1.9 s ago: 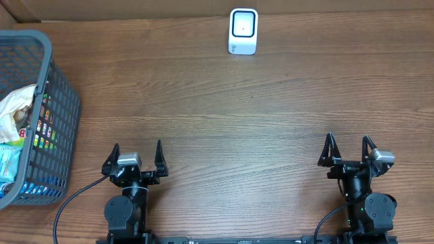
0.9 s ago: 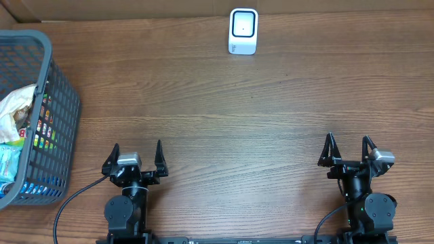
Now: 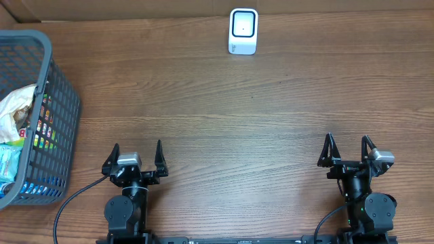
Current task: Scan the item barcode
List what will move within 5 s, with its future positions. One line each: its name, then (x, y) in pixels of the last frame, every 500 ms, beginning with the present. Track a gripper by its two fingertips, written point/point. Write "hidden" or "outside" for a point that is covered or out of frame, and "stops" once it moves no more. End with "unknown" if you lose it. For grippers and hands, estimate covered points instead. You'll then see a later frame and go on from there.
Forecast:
robot's left gripper: (120, 145)/(156, 142) (124, 145)/(160, 145) (115, 132)/(155, 132) (110, 93)/(152, 96) (102, 34)/(146, 40) outside outside/(17, 76) (6, 119)/(37, 101) (25, 115)/(25, 115) outside outside
robot's right gripper: (328, 135)/(362, 137) (320, 137)/(353, 134) (325, 129)/(360, 125) (326, 93)/(366, 92) (305, 80)/(339, 78) (304, 83)/(337, 81) (306, 94)/(340, 94) (306, 95)/(340, 96) stops

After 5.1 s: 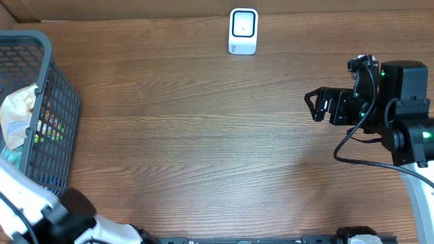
beige plastic pouch: (18, 115) (18, 115) (18, 115) (18, 114) (1, 103) (80, 64) (189, 89) (213, 116) stops
robot's left gripper: outside outside/(21, 94) (1, 126)/(26, 105) (21, 118)/(22, 118) outside (89, 61)/(89, 61) (191, 89)/(191, 89) (209, 109)/(209, 109) (195, 130)/(195, 130) (117, 75)/(157, 71) outside

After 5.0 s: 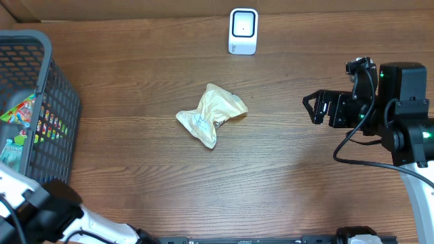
green gummy candy bag: (35, 121) (35, 121) (35, 121) (37, 121) (37, 123) (35, 125) (45, 127) (45, 127) (42, 124) (26, 110) (10, 95)
robot's left gripper: outside (5, 133)/(30, 108) (11, 121)/(41, 101) (23, 137)/(50, 117) (42, 134)/(43, 133) (19, 106)/(19, 106) outside outside/(16, 80) (36, 140)/(57, 113) (57, 131)/(58, 131) (7, 89)/(7, 89)

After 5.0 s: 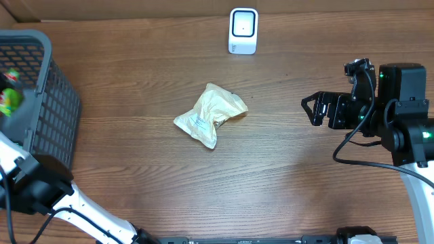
beige plastic pouch: (212, 115) (212, 115) (212, 115) (218, 110) (221, 109) stops
green gummy candy bag: (10, 95) (68, 92) (144, 94) (179, 127) (182, 145) stops
robot's left gripper: (7, 89)/(7, 89) (28, 36)/(28, 36) (160, 70)/(161, 69) (180, 117)/(195, 116) (164, 89)/(189, 87) (43, 77)/(83, 62) outside outside/(7, 110) outside/(4, 116) outside/(4, 120) outside/(8, 120)
robot's right gripper: (303, 103)/(335, 104) (303, 102)/(335, 103) (303, 102)/(335, 103) (303, 101)/(335, 102) (300, 101)/(332, 103) (299, 99)/(331, 100) (299, 98)/(331, 99) stops

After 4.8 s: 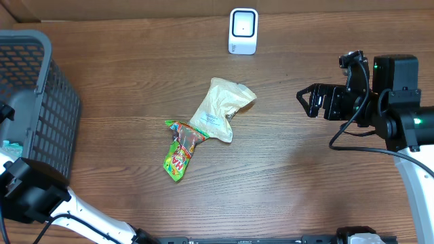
robot's left gripper: outside/(10, 122) outside/(8, 127) outside/(10, 133) (1, 162)/(28, 140) outside/(25, 139) (7, 155)/(28, 140) outside/(9, 116) outside/(21, 90) (7, 104)/(38, 87) (8, 103)/(39, 86) (13, 101)/(44, 91)
robot's right gripper: (298, 96)/(329, 97) (298, 96)/(329, 97) (298, 96)/(329, 97) (298, 95)/(329, 96) (298, 95)/(329, 96) (298, 95)/(329, 96) (298, 91)/(329, 91) (298, 79)/(330, 77) stops

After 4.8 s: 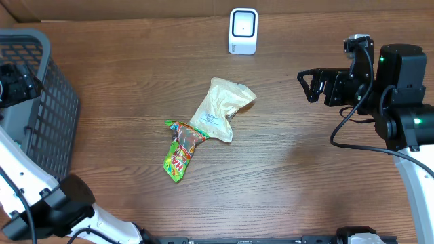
robot's left gripper: (7, 99)/(40, 86) (17, 96)/(46, 87) (5, 84)/(38, 73) outside outside/(0, 58) outside outside/(11, 118) (7, 156)/(31, 141) (3, 156)/(28, 142) (1, 166)/(21, 155) (12, 165)/(12, 165)

